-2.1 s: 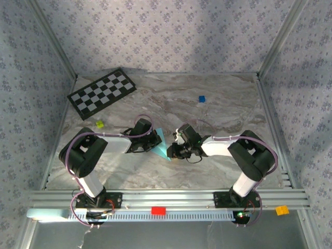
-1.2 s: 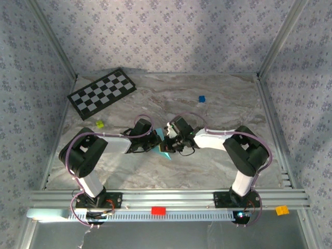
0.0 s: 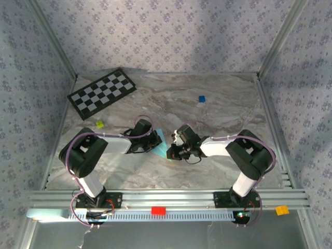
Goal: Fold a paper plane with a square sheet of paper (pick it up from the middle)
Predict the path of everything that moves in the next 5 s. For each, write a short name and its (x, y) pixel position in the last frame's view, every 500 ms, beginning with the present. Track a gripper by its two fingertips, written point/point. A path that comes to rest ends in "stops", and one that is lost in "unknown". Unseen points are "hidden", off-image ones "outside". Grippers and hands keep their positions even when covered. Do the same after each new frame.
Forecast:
robot's left gripper: (161, 142)/(161, 142) (161, 142)/(161, 142) (161, 142)/(161, 142) (161, 142)/(161, 142) (161, 142)/(161, 142) (160, 142)/(160, 142) (156, 140)/(156, 140) (151, 136)/(151, 136) (143, 128)/(143, 128) (156, 130)/(156, 130) (155, 139)/(155, 139)
robot's right gripper: (167, 157)/(167, 157) (169, 159)/(169, 159) (161, 149)/(161, 149) (164, 151)/(164, 151) stops

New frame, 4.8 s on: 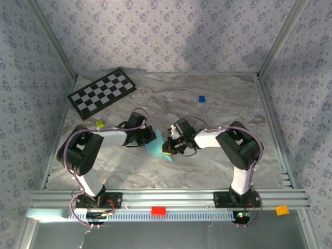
robot's right gripper: (163, 152)/(163, 152) (157, 143)/(157, 143) (158, 148)/(158, 148) (164, 154)/(164, 154) (167, 150)/(167, 150) (172, 145)/(173, 145) (181, 138)/(181, 138) (161, 151)/(161, 151) (163, 155)/(165, 155) (171, 155)/(175, 157) (169, 154)/(175, 156)

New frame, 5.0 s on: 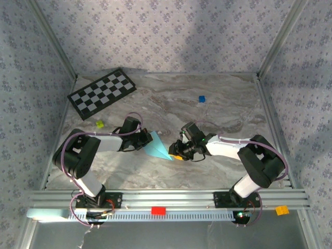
light blue folded paper: (155, 146) (154, 146) (154, 146) (154, 146) (153, 146) (153, 147) (155, 144) (167, 133) (180, 123) (189, 114) (183, 126)
robot's left gripper: (152, 140)/(152, 140) (151, 140)/(151, 140) (151, 140)/(151, 140) (151, 140)/(151, 140) (151, 140)/(151, 140) (151, 140)/(151, 140) (151, 140)/(151, 140) (143, 127)/(147, 124) (129, 135)/(134, 131) (122, 138)/(128, 133) (120, 140)/(126, 135)
robot's right gripper: (169, 154)/(175, 156) (168, 154)/(173, 157) (167, 158)/(173, 160) (168, 158)/(173, 161) (165, 158)/(170, 160) (161, 155)/(165, 157) (164, 154)/(164, 154) (171, 145)/(171, 145) (183, 135)/(183, 135) (200, 128)/(200, 128) (191, 138)/(191, 138)

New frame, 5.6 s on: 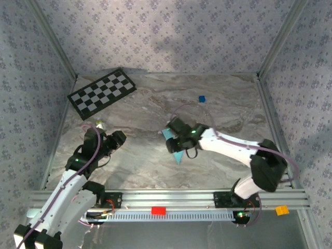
light blue folded paper: (175, 142) (174, 142) (168, 145) (165, 146) (166, 147) (165, 147) (164, 147) (164, 147) (164, 147) (165, 146) (167, 145)
robot's left gripper: (118, 141)/(124, 135) (124, 141)/(128, 137) (132, 140)/(134, 137) (152, 138)/(153, 137) (161, 142)/(161, 142) (159, 145)/(159, 145) (158, 145)/(158, 145) (159, 145)/(159, 145) (159, 145)/(159, 145) (157, 145)/(158, 144) (160, 143)/(166, 143)
robot's right gripper: (170, 147)/(178, 144) (175, 148)/(176, 148) (167, 151)/(168, 151) (169, 141)/(171, 142) (176, 143)/(178, 144) (172, 144)/(177, 147) (171, 144)/(175, 147) (167, 140)/(171, 144) (167, 137)/(170, 140) (170, 140)/(170, 140) (176, 140)/(176, 140)

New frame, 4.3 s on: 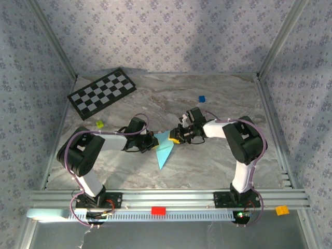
light blue folded paper: (164, 147) (167, 145) (167, 144) (168, 144) (168, 143) (168, 142) (168, 142) (168, 141) (168, 140) (169, 140) (171, 140)
robot's left gripper: (158, 145)/(158, 145) (156, 139)/(160, 137) (162, 151)/(169, 154) (162, 153)/(169, 157) (161, 153)/(164, 155) (162, 153)/(164, 155) (163, 154)/(163, 154) (165, 153)/(165, 153) (165, 153)/(165, 153) (168, 151)/(168, 151) (170, 153)/(170, 153)
robot's right gripper: (168, 139)/(170, 140) (174, 139)/(174, 140) (176, 138)/(176, 138) (175, 137)/(175, 137) (175, 137)/(175, 137) (175, 137)/(175, 137) (176, 136)/(176, 137) (184, 130)/(187, 133) (190, 129)/(193, 131) (182, 136)/(184, 137) (174, 139)/(176, 140)

